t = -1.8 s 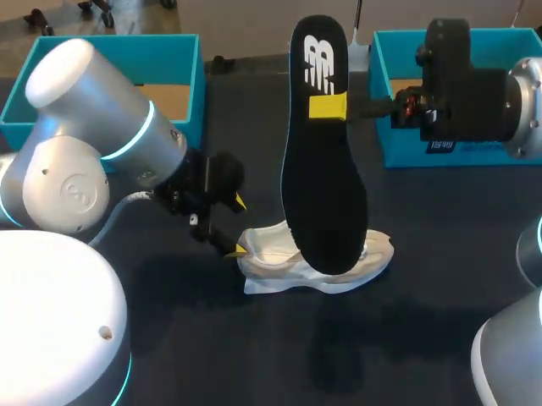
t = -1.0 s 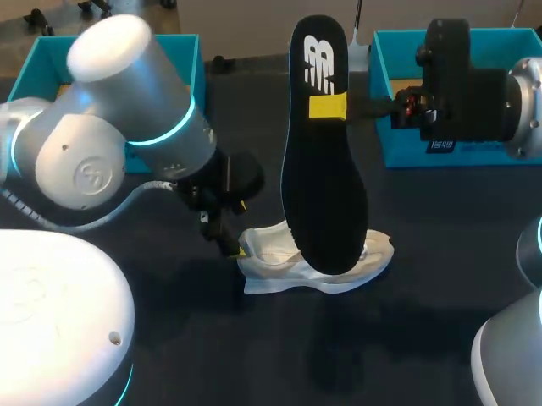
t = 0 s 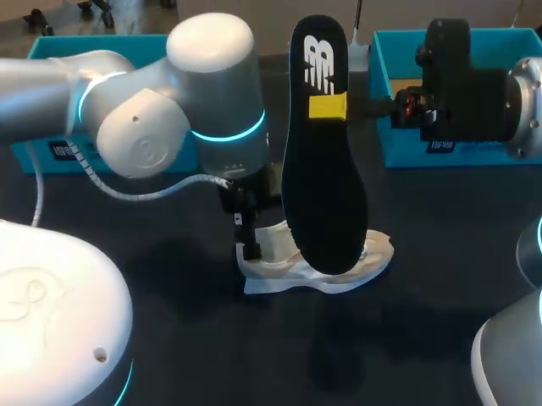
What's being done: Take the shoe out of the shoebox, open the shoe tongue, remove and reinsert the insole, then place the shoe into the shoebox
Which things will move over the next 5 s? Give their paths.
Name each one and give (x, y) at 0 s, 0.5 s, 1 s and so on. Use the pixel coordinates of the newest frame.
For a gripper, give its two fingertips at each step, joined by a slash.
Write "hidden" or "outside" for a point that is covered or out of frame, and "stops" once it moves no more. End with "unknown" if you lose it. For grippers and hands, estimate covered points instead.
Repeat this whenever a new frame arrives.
white and beige sneaker: (313, 258) (313, 258) (313, 258) (313, 258) (313, 258) (312, 258) (312, 255) (309, 244) (303, 239) (304, 239) (290, 232)
robot's left gripper: (251, 222)/(255, 260) (250, 225)/(255, 263) (264, 203)/(270, 241) (292, 201)/(296, 238) (299, 221)/(302, 237) (299, 229)/(301, 242) (300, 234)/(300, 236) (304, 224)/(303, 225) (301, 223)/(300, 223) (304, 221)/(302, 222) (294, 216)/(293, 217)

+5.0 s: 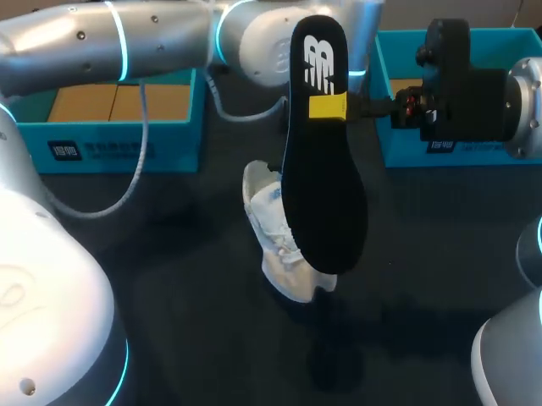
white and beige sneaker: (290, 232) (298, 236) (301, 254) (300, 260) (295, 262) stops
black and blue insole: (323, 150) (323, 150) (323, 150) (323, 150) (323, 150) (323, 150) (323, 150) (329, 145) (344, 133) (388, 129) (453, 130)
robot's left gripper: (294, 216)/(293, 217) (307, 221)/(305, 221) (313, 243)/(311, 243) (310, 243)/(309, 243) (306, 250)/(304, 249) (318, 251)/(302, 246) (337, 228)/(298, 221) (359, 187)/(315, 188) (387, 149)/(339, 163) (402, 122)/(354, 146) (397, 104)/(351, 132)
robot's right gripper: (309, 109)/(309, 109) (309, 109)/(309, 109) (309, 109)/(309, 109) (309, 109)/(309, 109) (309, 109)/(309, 109) (309, 109)/(309, 109) (309, 109)/(309, 109) (309, 109)/(309, 109) (320, 94)/(320, 94) (391, 73)/(391, 74) (467, 74)/(466, 75)

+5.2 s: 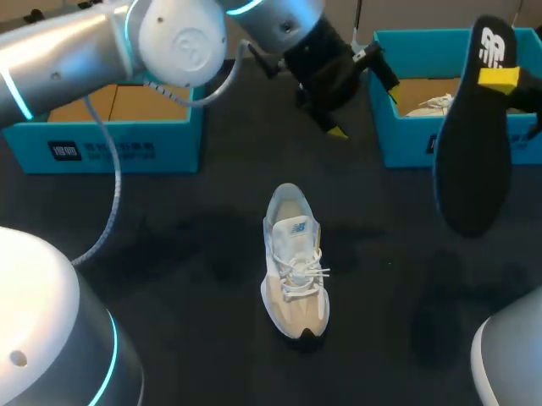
black and blue insole: (478, 131) (482, 126) (485, 121) (480, 113) (475, 105) (455, 105) (429, 106) (414, 101) (403, 97) (399, 94) (398, 89)
robot's left gripper: (393, 102)/(348, 132) (388, 99)/(347, 134) (387, 100)/(347, 135) (390, 91)/(351, 128) (379, 75)/(351, 115) (369, 72)/(351, 111) (376, 62)/(365, 105) (383, 67)/(373, 111) (396, 73)/(388, 115) (394, 91)/(392, 101) (394, 94)/(394, 97)
robot's right gripper: (481, 80)/(480, 81) (489, 83)/(488, 84) (471, 76)/(471, 78) (455, 64)/(455, 66) (455, 63)/(455, 64) (440, 69)/(440, 70) (423, 71)/(423, 73) (410, 67)/(410, 69) (392, 62)/(392, 63) (387, 62)/(387, 64) (391, 53)/(389, 71)

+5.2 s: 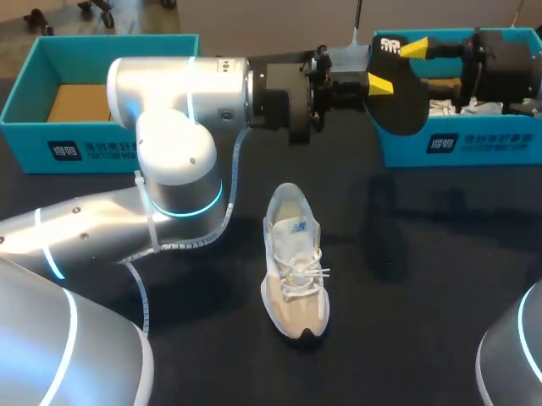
black and blue insole: (396, 86) (384, 90) (384, 91) (386, 93) (388, 101) (378, 101) (378, 90) (377, 89) (372, 114) (365, 132) (357, 144)
robot's left gripper: (390, 91)/(390, 94) (380, 93)/(379, 96) (380, 93)/(380, 96) (380, 93)/(380, 96) (386, 97)/(385, 100) (375, 95)/(375, 100) (373, 82)/(373, 85) (373, 76)/(374, 78) (369, 95)/(370, 95) (362, 99)/(363, 98) (353, 112)/(353, 109)
robot's right gripper: (401, 58)/(398, 86) (423, 58)/(415, 101) (425, 68)/(418, 107) (462, 74)/(453, 115) stops

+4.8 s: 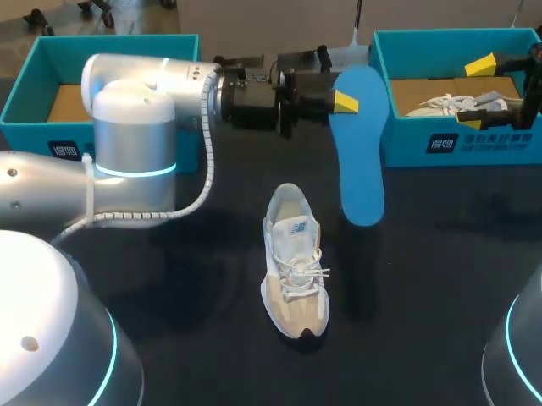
black and blue insole: (360, 142) (353, 146) (346, 129) stops
robot's left gripper: (357, 110)/(357, 108) (351, 115)/(351, 112) (341, 98)/(341, 95) stops
robot's right gripper: (465, 76)/(456, 117) (465, 76)/(456, 117) (465, 76)/(456, 117) (449, 81)/(444, 118) (425, 75)/(437, 109) (406, 59)/(437, 85) (393, 58)/(437, 77) (378, 72)/(428, 77) (349, 76)/(405, 74) (329, 83)/(388, 74) (319, 87)/(378, 75)

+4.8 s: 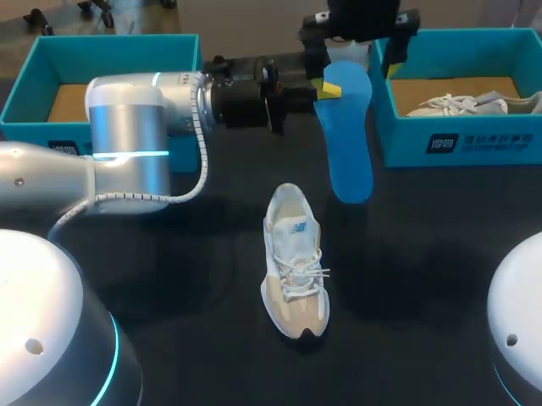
black and blue insole: (345, 129) (345, 129) (345, 129) (345, 129) (345, 129) (345, 129) (345, 129) (345, 129) (344, 128) (338, 116) (331, 102)
robot's left gripper: (341, 96)/(340, 93) (341, 96)/(340, 93) (340, 96)/(340, 93) (340, 96)/(340, 93) (340, 96)/(340, 93) (340, 96)/(340, 93) (340, 96)/(340, 93) (340, 96)/(340, 93) (340, 96)/(340, 93) (331, 84)/(331, 82) (327, 75)/(327, 75)
robot's right gripper: (322, 88)/(381, 77) (318, 86)/(377, 75) (319, 83)/(377, 72) (347, 75)/(404, 76) (368, 71)/(420, 81) (383, 84)/(423, 104) (402, 93)/(426, 120) (412, 103)/(423, 133) stops

